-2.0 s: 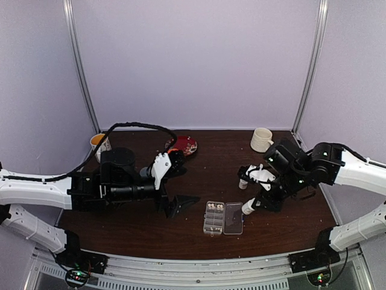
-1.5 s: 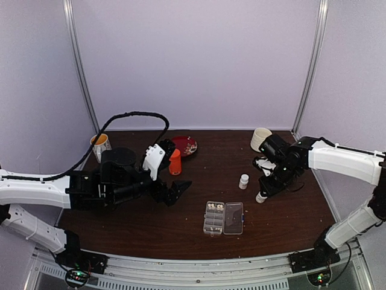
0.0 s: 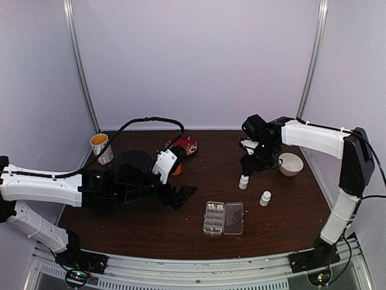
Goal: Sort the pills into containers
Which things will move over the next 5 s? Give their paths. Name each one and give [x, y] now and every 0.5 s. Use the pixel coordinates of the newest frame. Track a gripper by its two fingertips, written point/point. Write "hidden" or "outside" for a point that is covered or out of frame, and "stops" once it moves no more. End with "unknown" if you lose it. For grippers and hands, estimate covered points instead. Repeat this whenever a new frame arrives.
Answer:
white pill bottle with orange stripe: [244, 182] [244, 182] [244, 182] [243, 182] [243, 181] [242, 181] [239, 176] [218, 176] [201, 177] [195, 175] [194, 174]
white bottle cap: [245, 177] [245, 177] [245, 177] [245, 177] [244, 177] [243, 176] [241, 172] [223, 172] [208, 173] [204, 170] [203, 170]
robot's left gripper: [175, 169]/[196, 188] [178, 172]/[197, 192] [179, 171]/[198, 191] [179, 171]/[198, 191] [179, 171]/[198, 191] [178, 170]/[197, 191] [178, 170]/[197, 190] [180, 172]/[195, 196] [187, 170]/[196, 196] stops
robot's right gripper: [245, 174]/[257, 170] [242, 179]/[253, 175] [241, 178]/[249, 175] [242, 179]/[248, 176] [241, 179]/[249, 176] [240, 179]/[247, 176] [240, 177]/[246, 175] [223, 167]/[228, 166] [206, 172]/[209, 171] [202, 171]/[204, 171] [201, 170]/[203, 170]

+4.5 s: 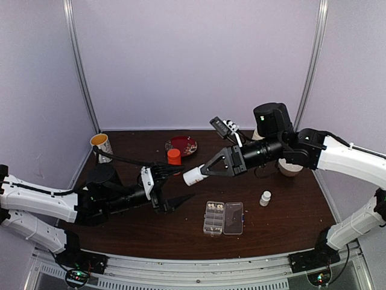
white pill bottle with orange stripe: [195, 175] [194, 174] [194, 174] [195, 174] [195, 174] [195, 175] [195, 175] [198, 176] [203, 182] [206, 184] [206, 181]
white bottle cap: [204, 170] [203, 170] [203, 170] [204, 170] [205, 170] [205, 171] [205, 171] [207, 173] [211, 178] [215, 180] [215, 178]
robot's left gripper: [185, 167]/[195, 193] [185, 168]/[192, 186] [186, 167]/[193, 187] [187, 170]/[192, 183] [187, 171]/[192, 183] [185, 165]/[193, 183] [187, 170]/[192, 182] [189, 171]/[194, 182] [195, 179]/[199, 189] [198, 186]/[201, 195] [198, 180]/[201, 189]
robot's right gripper: [202, 171]/[204, 171] [201, 170]/[203, 170] [201, 170]/[203, 170] [202, 170]/[204, 170] [202, 171]/[204, 170] [202, 172]/[204, 171] [202, 172]/[204, 171] [203, 172]/[205, 171] [212, 185]/[209, 175] [217, 191]/[211, 182] [224, 193]/[211, 162]

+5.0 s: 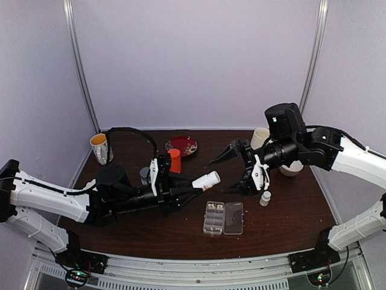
white pill bottle with orange stripe: [206, 181] [207, 180] [208, 179] [209, 180] [209, 181] [210, 182] [210, 182] [212, 182] [213, 183] [212, 186] [210, 189]
white bottle cap: [215, 178] [216, 177] [218, 175] [219, 177] [219, 178] [219, 179] [220, 179] [221, 178] [223, 180] [226, 179] [230, 174]
robot's left gripper: [198, 180]/[201, 189] [199, 179]/[202, 189] [200, 177]/[203, 188] [201, 178]/[204, 189] [202, 178]/[204, 189] [202, 178]/[205, 189] [202, 179]/[205, 190] [205, 179]/[207, 190] [206, 180]/[208, 190] [205, 180]/[207, 190] [203, 182]/[205, 192]
robot's right gripper: [222, 191]/[210, 164] [231, 178]/[230, 145] [226, 170]/[234, 167] [217, 173]/[225, 178] [215, 176]/[220, 179] [216, 177]/[220, 179] [217, 180]/[220, 181] [220, 182]/[221, 177] [224, 187]/[220, 175] [224, 183]/[220, 173] [228, 175]/[225, 164]

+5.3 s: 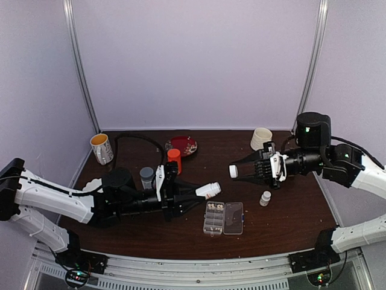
white pill bottle with orange stripe: [209, 191] [208, 202] [207, 208] [208, 214] [210, 219] stops
white bottle cap: [233, 171] [235, 178] [228, 190] [221, 202] [215, 213] [212, 214] [214, 216] stops
robot's left gripper: [201, 188]/[204, 197] [202, 201]/[205, 210] [200, 211]/[202, 219] [204, 216]/[205, 224] stops
robot's right gripper: [233, 177]/[231, 165] [235, 179]/[237, 173] [227, 198]/[230, 196] [220, 208]/[224, 207] [212, 216]/[216, 215] [208, 216]/[213, 215] [210, 214]/[214, 214] [210, 217]/[215, 216] [212, 217]/[217, 216] [212, 220]/[217, 219] [212, 216]/[217, 215]

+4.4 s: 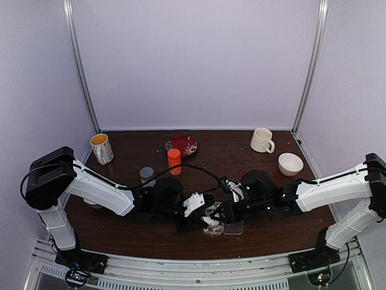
white pill bottle with orange stripe: [210, 221] [210, 221] [206, 221] [203, 221] [203, 220] [203, 220] [203, 219] [202, 219] [202, 219] [201, 214] [200, 206]
white bottle cap: [215, 215] [216, 215] [214, 214] [210, 213] [210, 212] [209, 215] [209, 218] [208, 218] [207, 216] [209, 208] [215, 198]
robot's left gripper: [205, 217]/[207, 225] [205, 216]/[207, 224] [200, 218]/[202, 226] [197, 218]/[199, 225] [197, 217]/[200, 225] [197, 217]/[200, 224] [198, 216]/[200, 223] [196, 217]/[199, 224] [196, 216]/[198, 223] [195, 215]/[197, 223] [192, 215]/[194, 222]
robot's right gripper: [212, 216]/[216, 215] [212, 216]/[217, 215] [211, 216]/[216, 215] [204, 216]/[209, 215] [203, 219]/[208, 218] [204, 219]/[209, 218] [204, 216]/[209, 215] [204, 219]/[209, 218] [203, 216]/[208, 216] [203, 214]/[208, 213] [212, 199]/[216, 197]

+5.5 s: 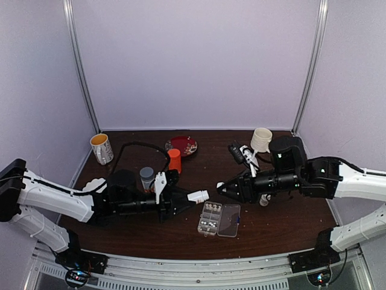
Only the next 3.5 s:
white pill bottle with orange stripe: [198, 197] [186, 163] [187, 160] [192, 162] [197, 167] [205, 177] [211, 176] [212, 170]
white bottle cap: [221, 186] [235, 155] [217, 158] [209, 154] [209, 159] [216, 172] [223, 175] [224, 169]
robot's left gripper: [191, 194]/[194, 202] [180, 162]/[181, 171] [182, 159]/[181, 168] [186, 161]/[185, 169] [190, 164]/[190, 173] [198, 176]/[197, 183] [202, 173]/[201, 178] [206, 167]/[204, 170]
robot's right gripper: [218, 190]/[222, 186] [233, 161]/[234, 154] [217, 164]/[218, 157] [209, 159]/[210, 152] [205, 164]/[206, 156] [216, 183]/[212, 172] [221, 183]/[217, 170] [221, 176]/[218, 164]

